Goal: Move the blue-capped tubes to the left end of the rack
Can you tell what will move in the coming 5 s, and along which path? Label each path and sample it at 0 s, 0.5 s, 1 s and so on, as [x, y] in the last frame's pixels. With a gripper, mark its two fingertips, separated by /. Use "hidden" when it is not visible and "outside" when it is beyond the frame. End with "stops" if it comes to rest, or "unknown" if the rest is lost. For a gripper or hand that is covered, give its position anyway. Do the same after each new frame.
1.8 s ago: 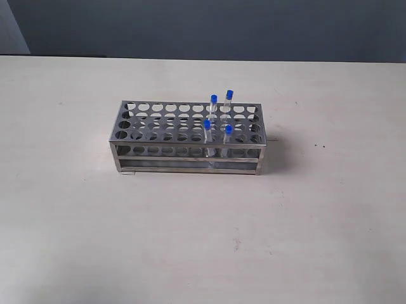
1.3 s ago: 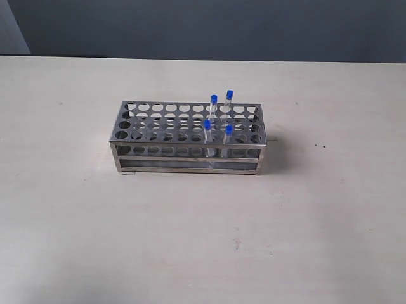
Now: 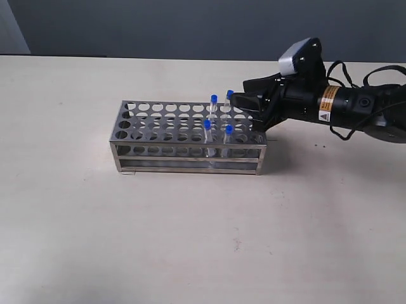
blue-capped clear tube: [226, 108] [226, 108] [226, 108] [226, 108] [227, 108] [230, 86] [192, 41] [148, 52] [126, 78] [130, 97] [131, 110]
robot's right gripper: [231, 99]/[245, 86] [231, 101]/[246, 90] [221, 95]/[236, 83] [224, 100]/[238, 90] [217, 102]/[226, 95] [222, 81]/[227, 77] [190, 15]/[197, 10] [114, 56]/[120, 51] [114, 63]/[119, 58] [119, 83]/[125, 78] [116, 82]/[131, 72]

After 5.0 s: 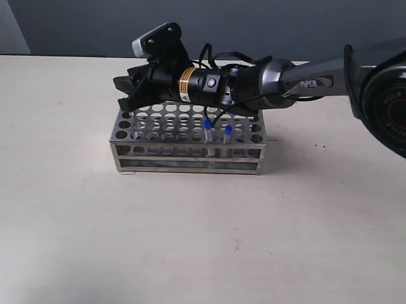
blue-capped clear tube: [213, 113] [213, 113] [213, 113] [212, 113] [211, 102] [211, 72] [143, 67] [131, 92] [126, 86] [129, 114] [129, 122]
robot's right gripper: [116, 82]/[131, 72] [182, 27]/[197, 18] [198, 89]/[211, 79] [199, 99]/[211, 90] [206, 102]/[211, 98] [205, 57]/[211, 53] [132, 52]/[138, 46] [119, 82]/[124, 76] [113, 72]/[119, 66] [118, 101]/[124, 95] [109, 89]/[123, 77]

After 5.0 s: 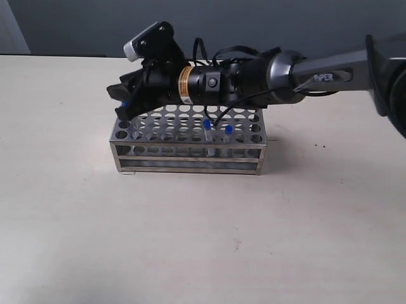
blue-capped clear tube: [226, 143] [226, 143] [226, 143] [226, 143] [226, 143] [229, 142] [229, 108] [180, 69] [115, 89] [118, 97] [117, 102]
robot's right gripper: [109, 89]/[123, 77] [186, 36]/[201, 24] [217, 100]/[232, 87] [219, 116]/[234, 106] [216, 126]/[230, 116] [216, 135]/[229, 127] [223, 113]/[229, 109] [147, 24]/[155, 18] [101, 82]/[108, 76] [103, 84]/[110, 78] [101, 91]/[107, 85]

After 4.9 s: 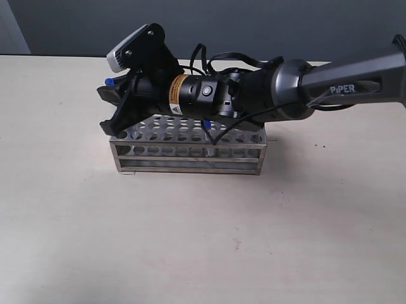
blue-capped clear tube: [117, 102] [119, 100] [122, 104] [125, 117] [128, 125] stops
robot's right gripper: [102, 92]/[108, 86] [104, 89]/[110, 83] [109, 91]/[115, 86] [112, 107]/[121, 100] [115, 104]/[127, 94] [159, 37]/[173, 26] [198, 112]/[210, 102] [201, 117]/[223, 101] [196, 116]/[218, 101] [193, 114]/[215, 98] [194, 134]/[215, 118]

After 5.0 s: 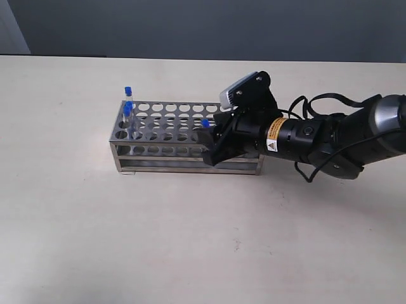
blue-capped clear tube: [209, 142] [210, 136] [169, 55] [117, 94] [116, 100] [118, 109] [122, 123] [124, 139] stops
robot's right gripper: [194, 134]/[215, 118] [200, 121]/[206, 116] [150, 41]/[157, 34] [100, 81]/[107, 75] [100, 90]/[107, 84] [100, 90]/[107, 84] [108, 115]/[115, 110] [108, 109]/[116, 102] outside outside outside

